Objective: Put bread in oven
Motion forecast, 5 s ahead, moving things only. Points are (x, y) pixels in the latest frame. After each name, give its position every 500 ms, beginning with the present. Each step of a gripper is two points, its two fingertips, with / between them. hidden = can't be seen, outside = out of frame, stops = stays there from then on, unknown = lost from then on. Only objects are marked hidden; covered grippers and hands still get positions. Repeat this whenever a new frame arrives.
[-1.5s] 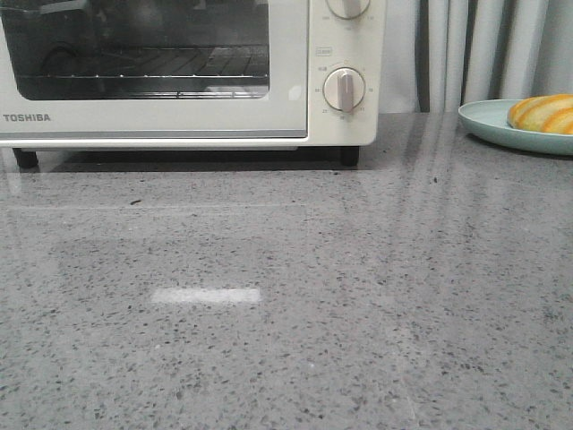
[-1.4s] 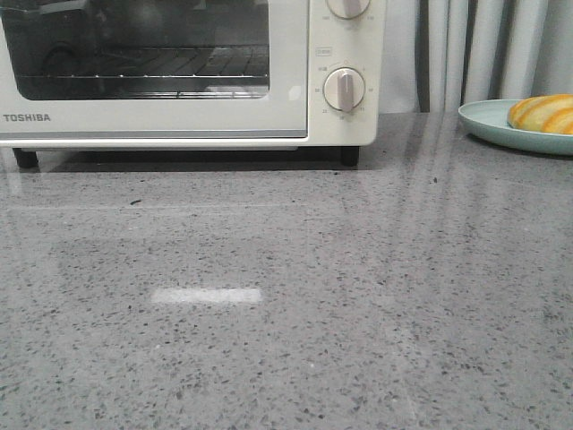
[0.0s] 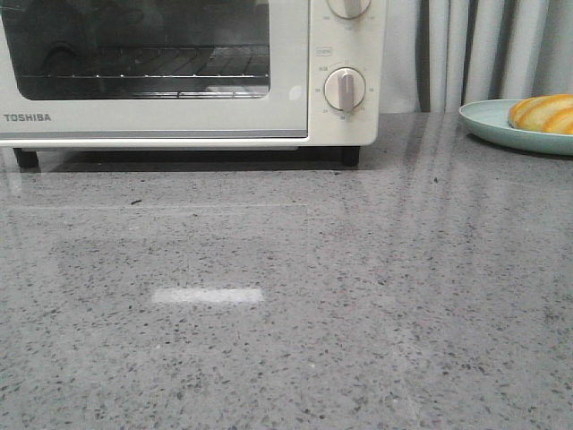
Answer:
toaster oven door with glass window: (152, 61) (152, 61) (152, 61) (152, 61) (152, 61) (152, 69) (151, 111) (151, 152) (150, 179) stops

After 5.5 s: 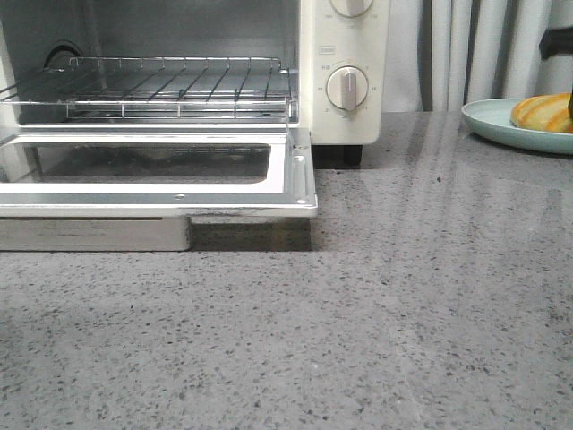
golden croissant bread: (553, 115) (555, 110) hidden hidden hidden (128, 64) (133, 63) stops
right gripper: (571, 116)/(571, 100) (570, 128)/(569, 105) outside outside outside (171, 86)/(197, 73) (162, 80)/(226, 60) (185, 28)/(245, 19) outside outside outside

